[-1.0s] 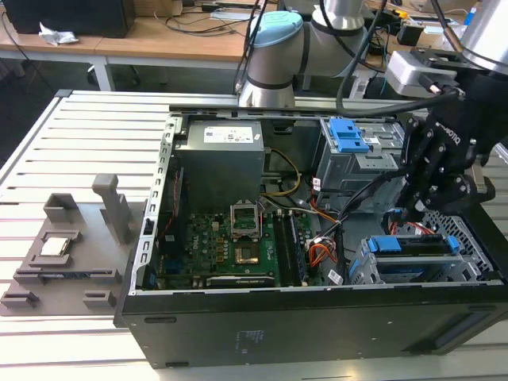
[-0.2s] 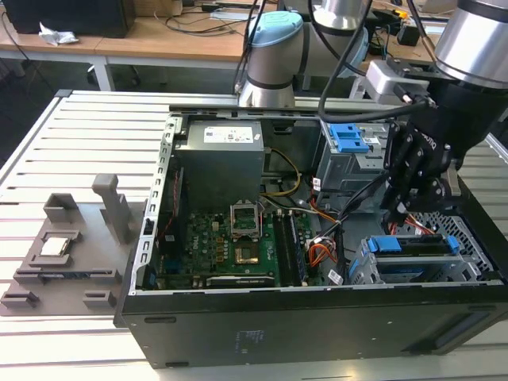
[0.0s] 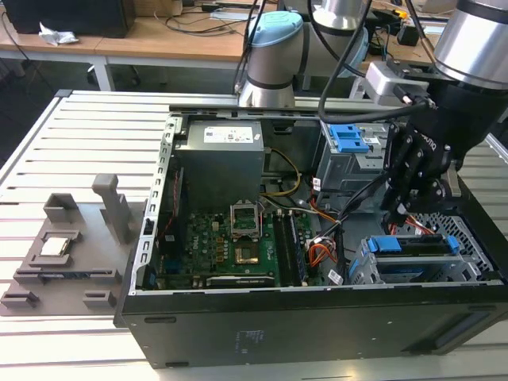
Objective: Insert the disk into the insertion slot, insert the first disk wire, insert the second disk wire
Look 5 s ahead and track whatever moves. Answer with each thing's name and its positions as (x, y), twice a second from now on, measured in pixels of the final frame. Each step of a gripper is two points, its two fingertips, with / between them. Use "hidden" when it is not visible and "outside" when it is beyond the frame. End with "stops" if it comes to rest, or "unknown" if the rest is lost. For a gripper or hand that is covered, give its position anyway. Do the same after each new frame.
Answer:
blue disk data cable: (393, 217) (392, 219) (392, 220) (392, 221) (395, 224) (397, 226) (400, 229) (403, 232) (405, 233) (408, 233) (410, 233)
gripper: (391, 206)/(397, 218) (392, 209)/(398, 220) (394, 212)/(396, 217) (395, 214)/(397, 219) (402, 229)/(405, 234) (409, 229)/(412, 234) (410, 229)/(412, 233) (411, 230)/(412, 232) (409, 226)/(410, 229) (414, 227)/(415, 230) (418, 228)/(419, 231)

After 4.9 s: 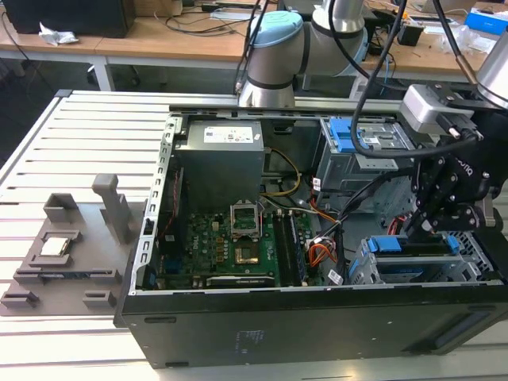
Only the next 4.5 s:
gripper: (418, 227)/(419, 230) (417, 229)/(419, 232) (417, 229)/(419, 232) (418, 228)/(419, 231) (417, 228)/(419, 231) (416, 230)/(418, 233) (415, 231)/(417, 234) (414, 229)/(418, 236) (419, 218)/(425, 229) (429, 211)/(429, 211)

